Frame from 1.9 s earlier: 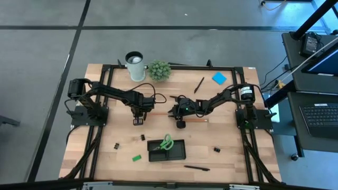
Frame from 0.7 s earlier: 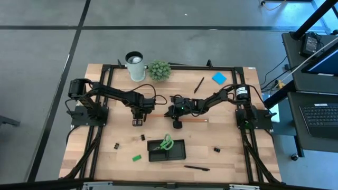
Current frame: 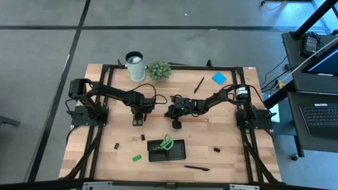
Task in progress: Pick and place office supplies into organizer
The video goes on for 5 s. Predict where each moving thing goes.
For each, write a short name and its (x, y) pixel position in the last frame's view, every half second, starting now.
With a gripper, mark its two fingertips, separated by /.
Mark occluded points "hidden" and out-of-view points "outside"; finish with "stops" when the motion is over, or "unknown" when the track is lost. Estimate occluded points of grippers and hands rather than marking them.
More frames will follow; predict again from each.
orange pencil: (158, 115) (158, 115) (158, 115) (158, 115) (157, 115) (153, 112) (150, 115) (149, 122) hidden (143, 143) (140, 149)
robot's left gripper: (140, 114)/(140, 118) (140, 113)/(140, 118) (140, 113)/(140, 117) (140, 114)/(140, 116) (139, 114)/(139, 115) (133, 107)/(133, 107) (137, 102)/(136, 103) (134, 119)/(134, 120) (128, 130)/(128, 130) (123, 140)/(123, 141) (119, 153)/(119, 154)
robot's right gripper: (166, 117)/(166, 116) (165, 116)/(165, 116) (164, 116)/(164, 116) (163, 116)/(163, 116) (163, 118)/(163, 114) (175, 113)/(176, 105) (187, 115)/(191, 109) (186, 117)/(190, 111) (185, 117)/(190, 111) stops

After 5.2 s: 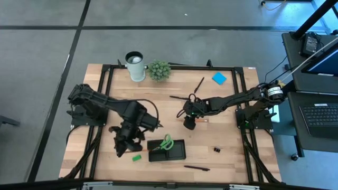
orange pencil: (138, 151) (143, 151) (148, 151) (150, 150) (152, 149) stops
robot's left gripper: (118, 156)/(118, 156) (138, 155)/(139, 155) (146, 155)/(146, 155) (144, 152)/(145, 152) (146, 153)/(147, 153) (147, 152)/(148, 152) (147, 152)/(148, 153) (144, 152)/(146, 153) (138, 138)/(139, 140) (144, 119)/(145, 122) (141, 115)/(142, 118)
robot's right gripper: (184, 118)/(187, 111) (185, 119)/(186, 111) (185, 119)/(186, 111) (184, 118)/(185, 111) (184, 118)/(185, 110) (184, 118)/(185, 111) (184, 118)/(185, 111) (184, 118)/(185, 111) (191, 119)/(193, 111) (211, 120)/(213, 112) (205, 125)/(205, 117)

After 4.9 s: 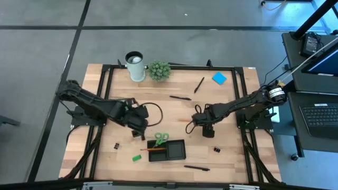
orange pencil: (193, 120) (193, 120) (193, 120) (193, 120) (188, 119) (173, 118) (167, 117) stops
robot's left gripper: (141, 116)/(142, 119) (147, 117)/(147, 120) (147, 118)/(148, 121) (148, 118)/(148, 120) (147, 110)/(148, 113) (148, 107)/(149, 111) (146, 108)/(147, 112) (151, 111)/(151, 115) (152, 114)/(152, 117) (152, 115)/(152, 116) (152, 117)/(152, 117)
robot's right gripper: (205, 126)/(206, 118) (207, 126)/(207, 118) (207, 125)/(207, 121) (206, 122)/(206, 120) (204, 121)/(204, 120) (184, 120)/(184, 120) (179, 119)/(179, 119) stops

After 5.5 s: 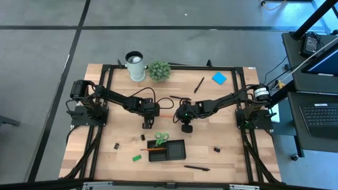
orange pencil: (167, 116) (167, 116) (167, 116) (167, 116) (167, 116) (167, 116) (169, 116) (170, 116) (171, 122) (170, 131) (169, 140)
robot's left gripper: (152, 118)/(152, 118) (152, 118)/(152, 118) (152, 118)/(152, 118) (152, 118)/(152, 118) (152, 118)/(152, 118) (152, 118)/(152, 118) (152, 115)/(152, 118) (139, 118)/(140, 122) (130, 125)/(132, 128) (128, 128)/(130, 132) (128, 129)/(130, 132)
robot's right gripper: (178, 119)/(178, 118) (176, 122)/(176, 118) (175, 121)/(175, 113) (178, 118)/(178, 113) (178, 117)/(178, 115) (178, 116)/(178, 115) (180, 116)/(180, 116) (182, 117)/(182, 116) (183, 107)/(183, 106) (187, 111)/(186, 110) (188, 134)/(187, 133)

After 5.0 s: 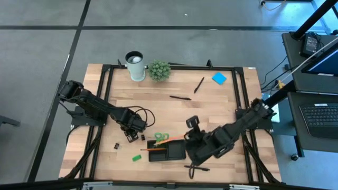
orange pencil: (169, 140) (169, 143) (166, 142) (162, 140) (161, 141) (161, 142) stops
robot's left gripper: (128, 129)/(130, 132) (126, 128)/(128, 132) (126, 128)/(128, 132) (126, 128)/(128, 132) (127, 127)/(128, 130) (127, 127)/(129, 130) (127, 127)/(129, 130) (127, 127)/(129, 130) (127, 127)/(128, 130) (126, 133)/(128, 137) (118, 146)/(120, 149)
robot's right gripper: (188, 134)/(187, 133) (187, 136)/(186, 135) (181, 133)/(180, 132) (174, 129)/(173, 129) (170, 131)/(170, 131) (169, 134)/(168, 134) (168, 135)/(167, 135) (170, 138)/(167, 138) (168, 141)/(164, 140) (183, 135)/(182, 129) (192, 122)/(194, 115)

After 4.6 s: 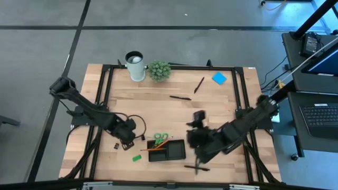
robot's left gripper: (127, 136)/(129, 139) (115, 147)/(118, 150) (116, 145)/(118, 146) (118, 144)/(120, 146) (116, 145)/(121, 147) (114, 145)/(119, 147) (116, 146)/(118, 147) (118, 153)/(118, 153) (126, 163)/(126, 163) (153, 160)/(153, 160) (154, 161)/(154, 161)
robot's right gripper: (187, 130)/(187, 124) (192, 120)/(193, 114) (190, 112)/(192, 106) (190, 108)/(191, 102) (190, 105)/(191, 100) stops

